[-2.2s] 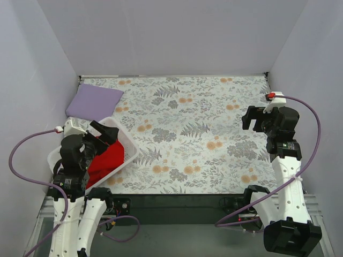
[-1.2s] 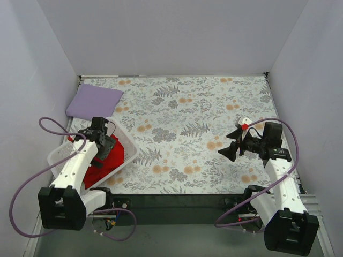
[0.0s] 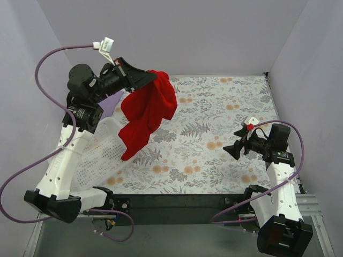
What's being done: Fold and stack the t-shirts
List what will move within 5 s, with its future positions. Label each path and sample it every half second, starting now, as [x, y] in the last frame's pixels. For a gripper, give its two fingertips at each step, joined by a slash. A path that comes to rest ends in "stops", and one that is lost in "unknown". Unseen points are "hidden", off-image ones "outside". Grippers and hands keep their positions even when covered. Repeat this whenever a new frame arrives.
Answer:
red t-shirt: [147, 110] [196, 112] [205, 134] [199, 146] [199, 146] [198, 146] [198, 147] [198, 148] [197, 147] [197, 144] [199, 147]
robot's left gripper: [156, 74]/[157, 73] [205, 78]/[206, 78] [190, 118]/[193, 118] [153, 129]/[169, 129] [192, 130]/[202, 139] [203, 134]/[211, 141] [201, 141]/[203, 142] [200, 141]/[202, 141] [188, 144]/[190, 145] [157, 133]/[159, 133] [165, 144]/[166, 144]
robot's right gripper: [223, 147]/[234, 133] [225, 146]/[236, 133] [229, 144]/[241, 133] [227, 146]/[237, 135] [233, 142]/[243, 135] [234, 144]/[244, 139] [234, 145]/[244, 139] [231, 145]/[239, 139] [231, 143]/[231, 143] [237, 133]/[237, 133] [248, 136]/[248, 136]

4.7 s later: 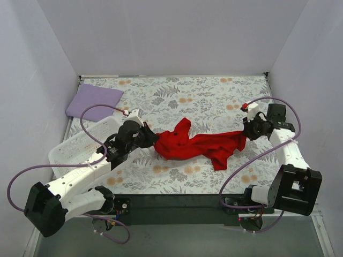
red t-shirt: [199, 145] [199, 148] [198, 150] [198, 150] [197, 148] [191, 142] [192, 147] [192, 151] [192, 152] [192, 152] [198, 133]
robot's left gripper: [158, 137]/[159, 137] [160, 154]/[167, 153] [174, 126]/[185, 125] [180, 123]/[190, 124] [184, 125]/[185, 125] [154, 114]/[155, 114] [145, 137]/[148, 137] [160, 119]/[170, 120] [179, 133]/[188, 135] [186, 136]/[187, 136] [166, 100]/[168, 101]
robot's right gripper: [243, 133]/[243, 133] [248, 140]/[248, 140] [243, 141]/[243, 141] [240, 144]/[240, 144] [239, 145]/[239, 145] [252, 119]/[252, 119] [258, 130]/[258, 130] [249, 144]/[249, 144] [245, 148]/[245, 148] [245, 148]/[245, 148] [268, 111]/[268, 111]

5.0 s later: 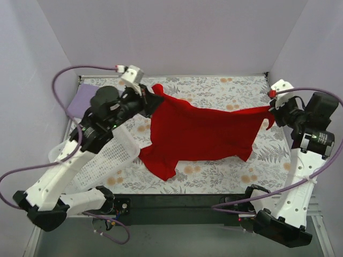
red t-shirt: [199, 132] [198, 99] [208, 139] [200, 158] [200, 158] [200, 158] [200, 158] [201, 155] [207, 156] stops
robot's left gripper: [163, 97]/[164, 97] [112, 60]/[113, 61] [143, 76]/[144, 77] [153, 106]/[158, 105] [153, 89]/[164, 88] [146, 119]/[156, 119] [151, 141]/[160, 140] [149, 144]/[158, 143] [149, 146]/[158, 145] [162, 155]/[172, 154] [157, 156]/[167, 155]
robot's right gripper: [271, 107]/[271, 107] [321, 56]/[321, 56] [294, 72]/[294, 72] [236, 120]/[239, 119] [240, 113]/[253, 105] [231, 129]/[239, 123] [231, 123]/[234, 122] [252, 107]/[252, 107] [243, 113]/[258, 106] [210, 165]/[209, 151] [204, 164]/[206, 154]

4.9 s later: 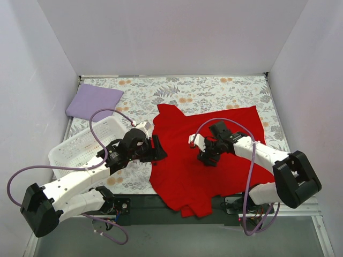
red t-shirt: [208, 157] [209, 159] [211, 162] [211, 162] [211, 162] [211, 162] [211, 162] [211, 162] [211, 162] [211, 161] [199, 145]
robot's left gripper: [157, 156]/[167, 155] [156, 152]/[167, 151] [157, 118]/[168, 115] [170, 114]/[177, 113] [171, 112]/[176, 111] [174, 112]/[175, 111] [171, 110]/[172, 110] [170, 108]/[171, 108] [171, 107]/[172, 107] [169, 104]/[170, 104] [151, 80]/[152, 79]
robot's right gripper: [204, 165]/[206, 154] [209, 168]/[209, 168] [218, 174]/[218, 163] [219, 146]/[224, 138] [223, 142]/[228, 135] [231, 135]/[239, 131] [244, 112]/[252, 111] [245, 106]/[251, 106] [245, 109]/[246, 109] [244, 115]/[244, 115] [246, 95]/[246, 95]

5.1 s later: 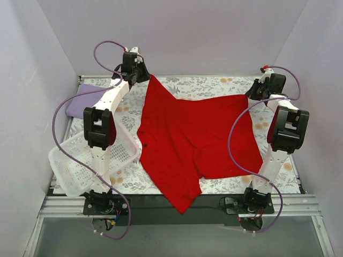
red t-shirt: [196, 140] [194, 136] [195, 135] [195, 135] [196, 134] [196, 126] [207, 110] [203, 148] [196, 138] [197, 135] [197, 135]
robot's left gripper: [151, 77]/[152, 76] [152, 88]/[153, 87] [154, 85]/[155, 84] [153, 82]/[154, 82] [150, 82]/[151, 82] [136, 71]/[137, 72] [78, 45]/[80, 46] [147, 70]/[148, 70] [154, 82]/[155, 82] [154, 76]/[155, 75] [157, 84]/[158, 84]
robot's right gripper: [247, 93]/[247, 93] [248, 87]/[248, 87] [249, 85]/[249, 85] [240, 94]/[240, 94] [247, 95]/[247, 95] [283, 88]/[283, 88] [340, 41]/[340, 41] [276, 104]/[276, 104] [259, 102]/[259, 102] [257, 95]/[257, 95] [257, 94]/[257, 94]

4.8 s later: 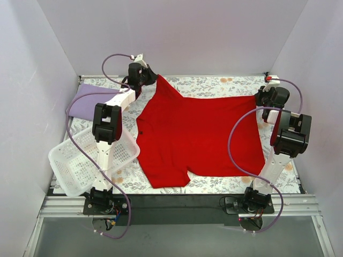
red t-shirt: [197, 135] [197, 135] [198, 138] [198, 140] [198, 142] stops
robot's left gripper: [157, 77]/[158, 76] [155, 87]/[155, 87] [152, 97]/[153, 97] [150, 97]/[151, 97] [150, 106]/[151, 106] [150, 109]/[151, 109] [150, 112]/[151, 112] [150, 115]/[151, 115] [149, 122]/[151, 122] [148, 101]/[158, 101] [160, 117]/[168, 117]
robot's right gripper: [256, 94]/[256, 94] [259, 93]/[259, 93] [259, 99]/[259, 99] [261, 100]/[261, 100] [261, 102]/[261, 102] [260, 104]/[260, 104] [260, 111]/[261, 111] [259, 115]/[276, 113] [248, 125]/[261, 121] [245, 126]/[258, 121] [242, 130]/[254, 126]

